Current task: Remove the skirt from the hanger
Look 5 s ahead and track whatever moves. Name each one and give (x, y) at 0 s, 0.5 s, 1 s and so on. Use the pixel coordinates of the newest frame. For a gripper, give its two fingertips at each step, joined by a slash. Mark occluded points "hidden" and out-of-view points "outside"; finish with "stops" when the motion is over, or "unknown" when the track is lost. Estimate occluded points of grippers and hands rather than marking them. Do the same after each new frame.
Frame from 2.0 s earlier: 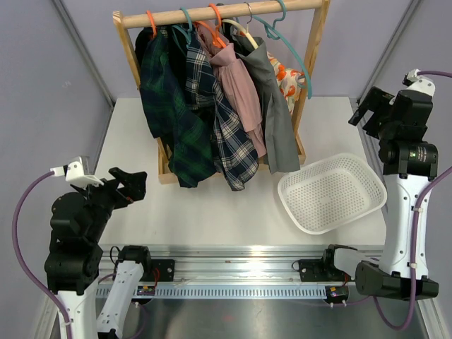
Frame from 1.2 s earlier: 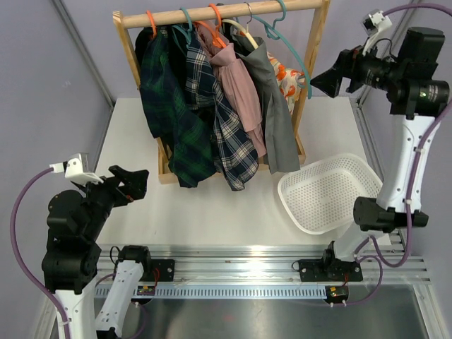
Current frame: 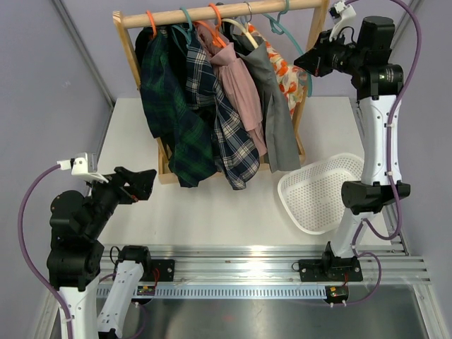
orange floral skirt: (281, 73) (292, 81) (308, 156) (304, 184) (293, 197) (256, 207) (244, 206) (239, 224) (239, 224) (225, 210) (236, 210)
teal plastic hanger: (284, 41) (300, 45) (313, 126) (304, 159) (289, 180) (256, 186) (245, 187) (233, 190) (232, 189) (219, 189) (220, 184)
gray pleated skirt: (273, 106) (271, 108) (268, 107) (260, 106) (248, 104) (239, 102) (241, 103) (260, 105) (271, 101) (268, 102) (267, 102)
robot's left gripper: (129, 171)/(154, 169) (131, 169)/(157, 171) (146, 155)/(171, 174) (163, 147)/(182, 174) (175, 150)/(189, 179) (179, 149)/(190, 181) (216, 157)/(218, 185) (227, 180)/(227, 192) (221, 191)/(222, 193) (207, 196)/(209, 198) (212, 189)/(214, 190)
robot's right gripper: (298, 61)/(298, 60) (317, 75)/(318, 75) (331, 148)/(332, 148) (335, 195)/(336, 194) (320, 203)/(320, 203) (305, 203)/(305, 202) (290, 197)/(290, 196) (283, 200)/(283, 199) (279, 196)/(279, 193) (273, 188)/(280, 169) (260, 204)/(269, 190)

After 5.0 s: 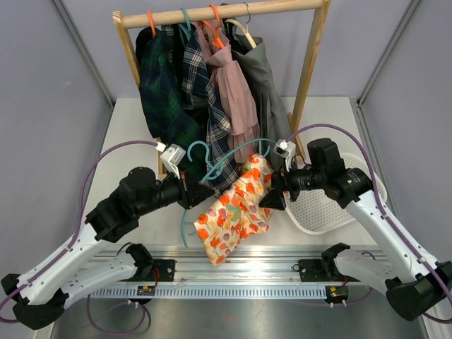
orange floral skirt: (236, 210) (236, 208) (257, 197) (282, 214) (249, 213) (244, 218) stops
teal plastic hanger: (220, 184) (220, 184) (201, 186) (180, 192) (180, 185) (188, 187) (203, 197) (215, 202) (220, 202) (234, 175) (314, 73)
robot's left gripper: (212, 189)/(214, 190) (213, 190)/(215, 190) (192, 193)/(194, 194) (173, 193)/(175, 194) (171, 192)/(173, 194) (177, 194)/(179, 196) (187, 203)/(188, 205) (201, 203)/(202, 206) (207, 202)/(208, 204) (151, 142)/(175, 169) (146, 152)/(172, 167)
robot's right gripper: (260, 204)/(269, 190) (253, 188)/(253, 188) (271, 165)/(271, 165) (275, 163)/(275, 163) (245, 159)/(245, 159) (258, 203)/(258, 196) (282, 210)/(279, 181) (274, 214)/(269, 188) (267, 208)/(267, 205) (285, 191)/(286, 188) (331, 133)/(334, 132)

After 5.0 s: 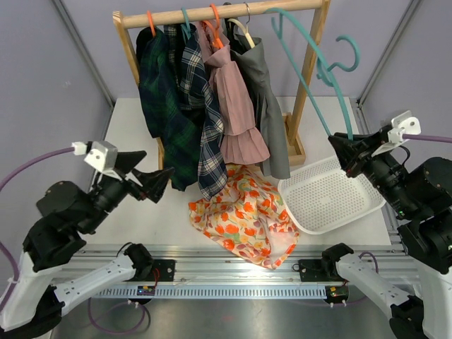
orange floral skirt: (244, 218) (244, 218) (244, 218) (244, 218) (244, 218) (244, 218) (244, 218) (244, 218) (244, 218) (248, 221) (292, 192)
teal plastic hanger: (315, 72) (306, 76) (301, 51) (301, 45) (302, 44) (302, 44) (305, 43) (305, 45) (306, 46) (300, 48) (297, 48)
robot's left gripper: (146, 152)/(173, 167) (162, 164)/(186, 178) (161, 167)/(185, 181) (165, 170)/(187, 185) (168, 171)/(190, 187) (172, 173)/(193, 189) (174, 172)/(194, 188) (178, 179)/(199, 191) (182, 183)/(203, 194) (178, 185)/(199, 196) (169, 181)/(191, 194)
robot's right gripper: (331, 133)/(334, 132) (320, 126)/(323, 125) (315, 92)/(318, 91) (314, 79)/(317, 78) (316, 78)/(319, 78) (315, 79)/(317, 79) (311, 86)/(337, 73) (303, 173)/(310, 141) (263, 212)/(262, 186) (251, 200)/(251, 200) (318, 132)/(318, 132)

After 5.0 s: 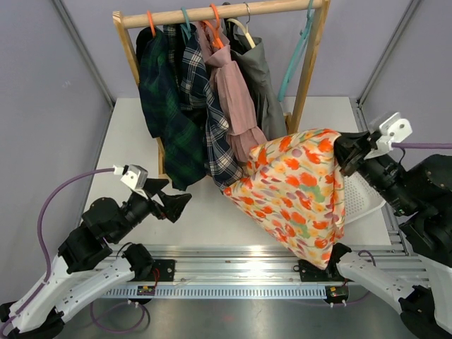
orange floral skirt: (295, 189) (330, 173) (336, 190) (328, 210) (329, 198) (327, 194) (328, 195) (330, 197) (330, 192) stops
teal plastic hanger: (297, 48) (300, 47) (304, 47) (306, 48) (305, 48) (306, 47) stops
robot's left gripper: (169, 180)/(191, 194) (169, 175)/(191, 190) (166, 175)/(188, 190) (167, 177)/(188, 192) (168, 179)/(189, 194) (172, 178)/(192, 193) (173, 176)/(194, 191) (174, 173)/(195, 189) (179, 173)/(200, 189) (178, 172)/(199, 188) (174, 165)/(196, 179)
robot's right gripper: (324, 129)/(324, 129) (375, 119)/(375, 119) (343, 149)/(343, 149) (321, 180)/(321, 180) (352, 168)/(352, 168) (344, 162)/(362, 163) (348, 154)/(368, 143) (338, 201)/(360, 194) (351, 187)/(351, 187) (330, 184)/(330, 183) (338, 149)/(355, 129)

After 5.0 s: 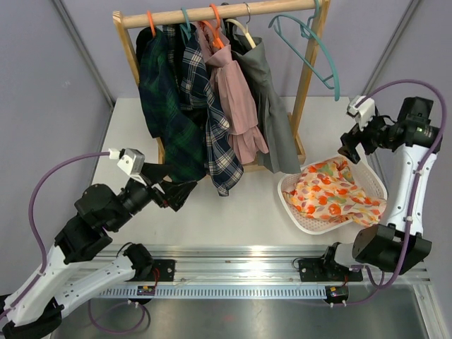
gray pleated skirt: (270, 105) (270, 105) (272, 103) (277, 101) (278, 98) (286, 112) (305, 166) (297, 195) (282, 203) (275, 202) (271, 202)
cream hanger with metal hook: (244, 30) (244, 30) (247, 29) (253, 27) (263, 27) (264, 43) (279, 110) (277, 188) (247, 203) (235, 194) (231, 194)
robot's left gripper: (175, 166)/(196, 180) (172, 162)/(195, 171) (171, 166)/(194, 173) (170, 168)/(193, 176) (170, 167)/(193, 176) (166, 166)/(190, 178) (170, 165)/(192, 186) (196, 166)/(210, 199) (221, 179)/(224, 211) (227, 180)/(231, 206) (227, 188)/(230, 203)
robot's right gripper: (339, 151)/(356, 131) (285, 131)/(302, 110) (253, 76)/(273, 72) (263, 65)/(265, 65) (269, 61)/(271, 60) (274, 78)/(277, 77) (303, 144)/(306, 143) (316, 215)/(317, 212) (290, 209)/(289, 206) (274, 200)/(273, 197) (270, 198)/(269, 195)

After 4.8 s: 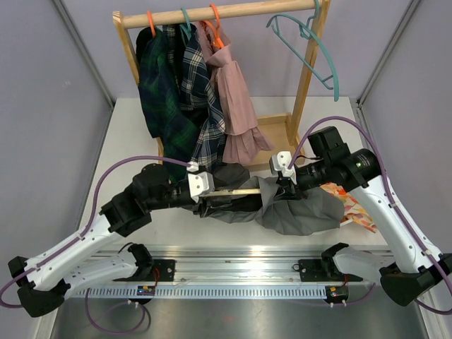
gray pleated skirt: (273, 202) (267, 203) (261, 206) (248, 205) (244, 201) (238, 190) (240, 185) (239, 190) (236, 198) (234, 204) (234, 205)
cream hanger with metal hook: (232, 193) (229, 196) (223, 197) (216, 192) (215, 188) (218, 184) (221, 180) (220, 185) (218, 191) (215, 197) (214, 196)
robot's left gripper: (228, 185)/(231, 203) (227, 193)/(227, 198) (225, 197)/(226, 201) (213, 194)/(215, 197) (216, 189)/(219, 191) (221, 185)/(223, 188) (220, 188)/(222, 190) (221, 187)/(223, 189) (220, 192)/(223, 195) (219, 196)/(221, 199) (214, 197)/(215, 200)
robot's right gripper: (270, 198)/(270, 195) (270, 198)/(269, 195) (268, 199)/(266, 189) (255, 177)/(262, 155) (252, 165)/(254, 162) (237, 153)/(237, 153) (238, 154)/(238, 154) (241, 156)/(241, 156) (239, 166)/(239, 166) (242, 211)/(238, 194) (244, 209)/(237, 185)

